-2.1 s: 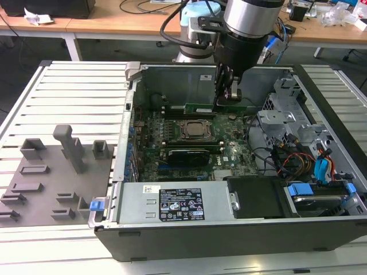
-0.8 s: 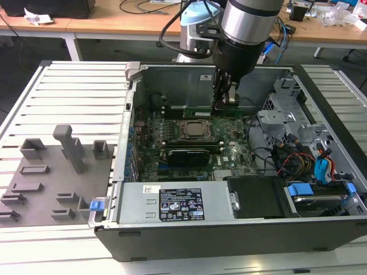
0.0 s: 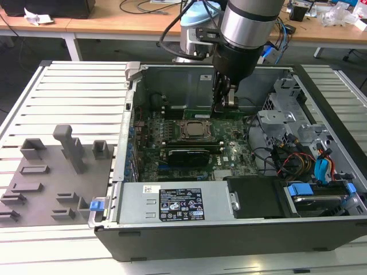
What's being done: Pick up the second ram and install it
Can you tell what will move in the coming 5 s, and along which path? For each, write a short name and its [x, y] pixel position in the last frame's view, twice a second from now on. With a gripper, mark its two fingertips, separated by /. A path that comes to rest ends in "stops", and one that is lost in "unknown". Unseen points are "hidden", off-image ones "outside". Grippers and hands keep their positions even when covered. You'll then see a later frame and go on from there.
green RAM stick: [213, 115] [211, 118] [209, 122] [208, 125] [207, 127] [205, 129] [200, 133] [198, 136] [196, 138] stops
black robot gripper: [216, 117]/[216, 114] [214, 120]/[214, 117] [212, 123]/[212, 121] [210, 126]/[210, 123] [209, 128]/[209, 125] [207, 131]/[207, 128] [202, 134]/[202, 131] [199, 137]/[199, 134] [197, 139]/[197, 136] stops

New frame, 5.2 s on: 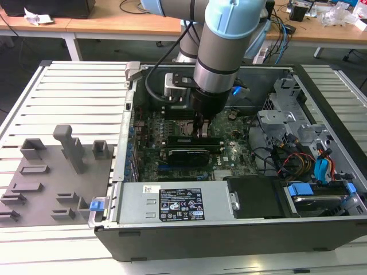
black robot gripper: [196, 141]/[196, 138] [196, 141]/[196, 138] [196, 142]/[196, 139] [196, 142]/[196, 139] [196, 143]/[196, 139] [196, 141]/[196, 135] [196, 136]/[196, 130] [197, 132]/[197, 126] [202, 131]/[202, 127] [211, 133]/[211, 129] [215, 135]/[215, 132]

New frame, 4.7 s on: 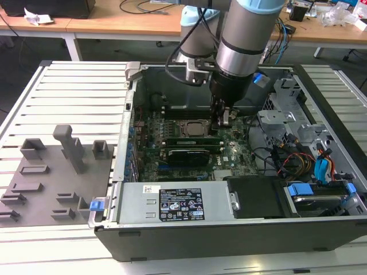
black robot gripper: [214, 133]/[214, 131] [216, 136]/[216, 133] [217, 138]/[217, 135] [217, 139]/[217, 137] [217, 136]/[217, 134] [206, 136]/[206, 134] [193, 137]/[193, 135] [186, 138]/[186, 136] [180, 139]/[180, 137] [180, 138]/[180, 136] [184, 135]/[184, 132]

